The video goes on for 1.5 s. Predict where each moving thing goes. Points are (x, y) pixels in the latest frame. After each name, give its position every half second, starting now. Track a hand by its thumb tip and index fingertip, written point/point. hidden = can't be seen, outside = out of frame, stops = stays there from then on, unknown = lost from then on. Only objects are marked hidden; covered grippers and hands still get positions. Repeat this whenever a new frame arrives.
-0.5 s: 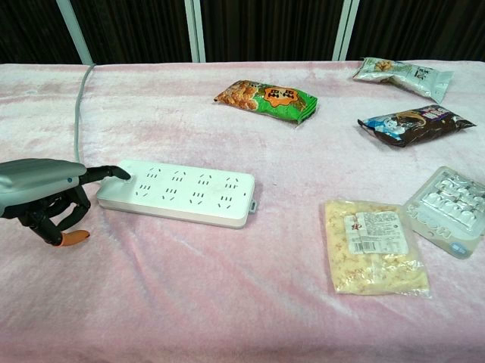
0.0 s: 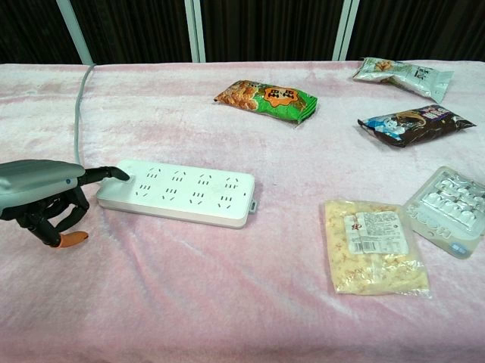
robot hand: (87, 235)/(128, 178) (89, 234)/(130, 178) (91, 235)/(132, 178) (91, 224)/(131, 167)

